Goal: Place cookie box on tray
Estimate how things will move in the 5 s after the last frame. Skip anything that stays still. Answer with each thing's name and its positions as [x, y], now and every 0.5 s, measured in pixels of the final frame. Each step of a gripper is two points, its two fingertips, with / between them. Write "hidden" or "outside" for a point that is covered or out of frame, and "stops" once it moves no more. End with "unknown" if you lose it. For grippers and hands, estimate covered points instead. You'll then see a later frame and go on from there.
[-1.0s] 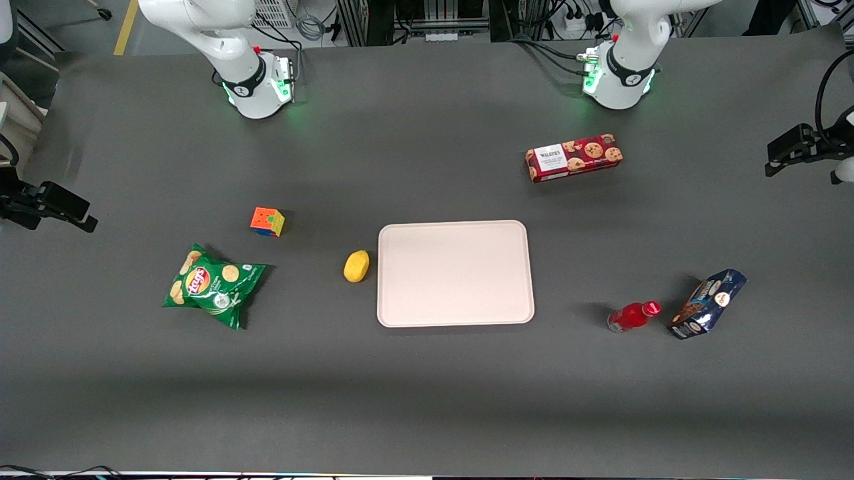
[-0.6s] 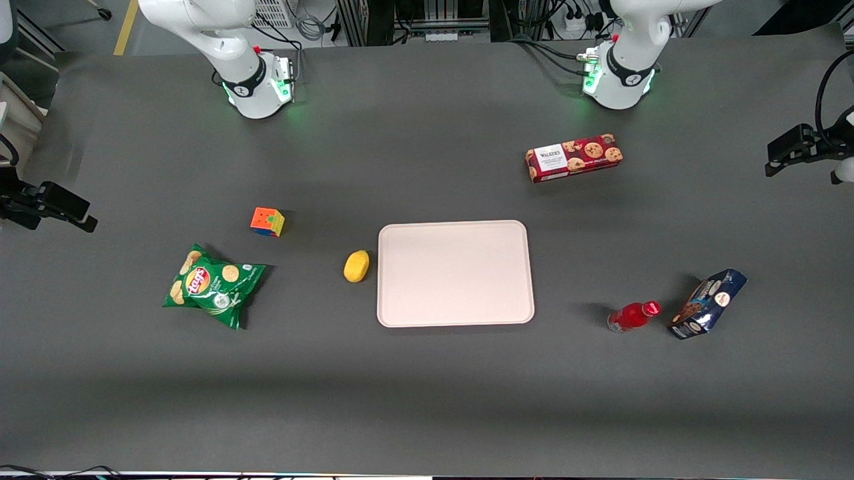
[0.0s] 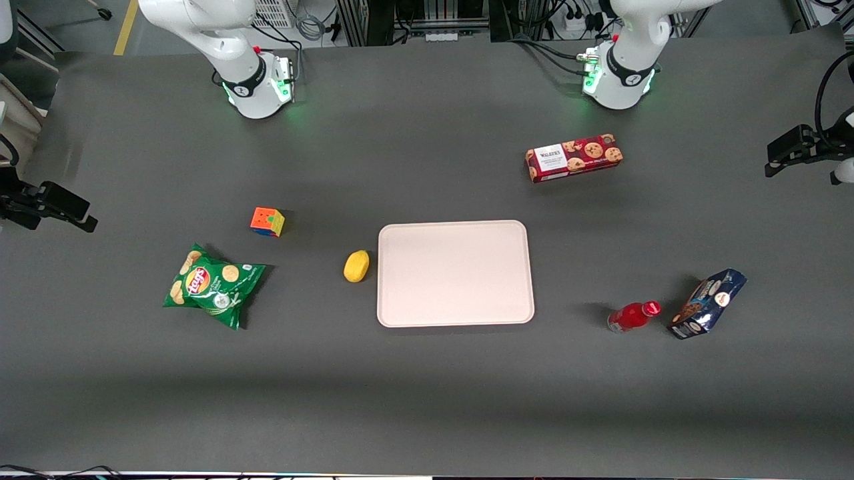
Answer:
blue cookie box: [707, 304] [707, 304] [707, 304] [707, 304] [707, 304] [707, 304] [707, 304] [709, 305] [776, 255] [660, 196] [548, 211]
right gripper: [767, 172]/[770, 151] [785, 169]/[787, 147] [806, 163]/[809, 136] [762, 223]/[768, 203] [722, 278]/[728, 262] [705, 297]/[710, 282] [694, 301]/[697, 285] [702, 300]/[704, 284] [773, 259]/[777, 243] [652, 199]/[652, 183] [540, 211]/[540, 196]

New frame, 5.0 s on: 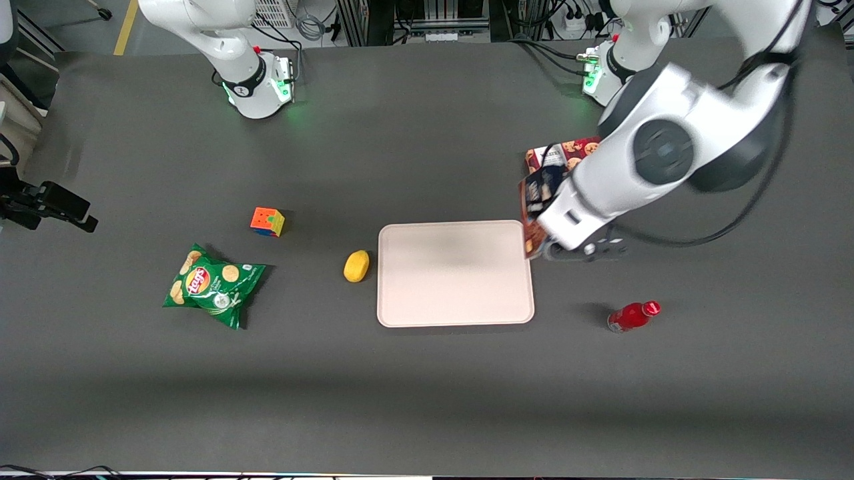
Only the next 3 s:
blue cookie box: [544, 213] [521, 253] [515, 259] stops
right gripper: [536, 213]/[536, 199] [515, 255]/[514, 240] [507, 261]/[506, 248] [518, 253]/[516, 237] [603, 206]/[600, 188] [741, 158]/[740, 136] [793, 163]/[798, 139]

